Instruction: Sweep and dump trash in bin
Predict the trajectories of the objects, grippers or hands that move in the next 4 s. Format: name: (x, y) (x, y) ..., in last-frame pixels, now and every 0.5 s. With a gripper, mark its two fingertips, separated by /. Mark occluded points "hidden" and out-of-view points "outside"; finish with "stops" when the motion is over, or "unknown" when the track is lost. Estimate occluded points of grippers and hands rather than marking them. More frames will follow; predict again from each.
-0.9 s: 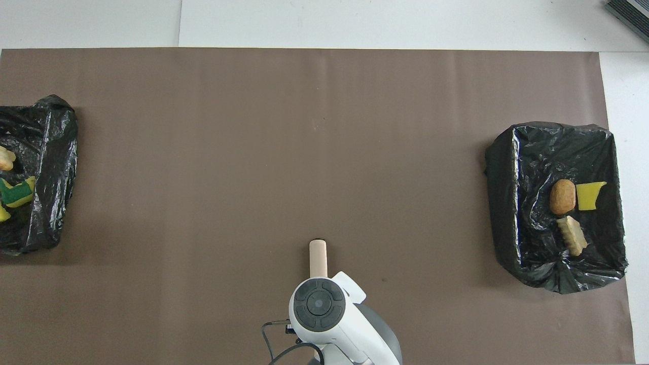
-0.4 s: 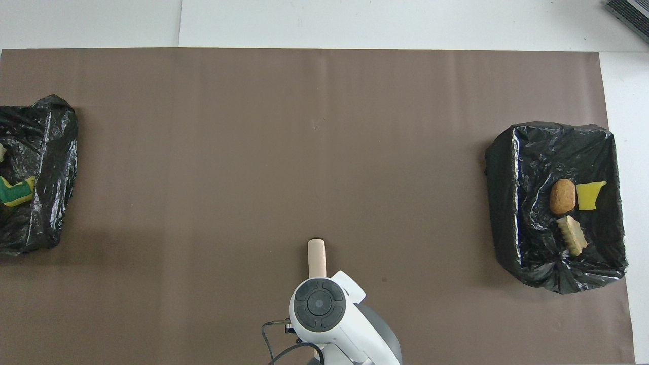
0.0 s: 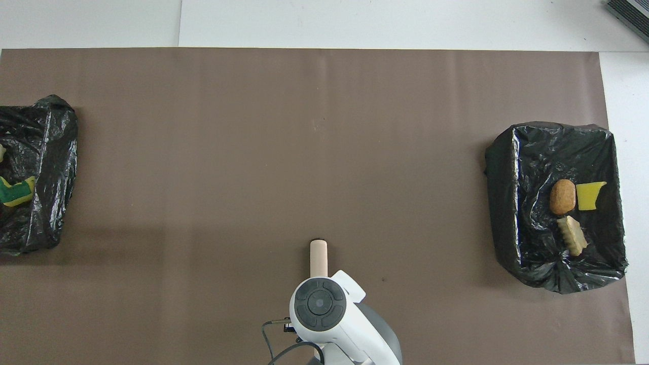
pale pink dustpan: hidden (134, 150) (192, 148) (283, 142) (319, 139) stops
robot's left gripper: outside (79, 182)/(68, 169) (244, 184)/(230, 179) (306, 177)/(292, 175) (327, 175)/(314, 175) (325, 170)/(288, 171) (211, 195)/(161, 197) (84, 207)/(21, 203) (48, 184)/outside
robot's right gripper: (333, 322)/(299, 323) (360, 254)/(318, 250) (424, 203)/(380, 195) (541, 184)/(492, 176) outside/(591, 186) outside/(614, 188) outside/(610, 189) stops

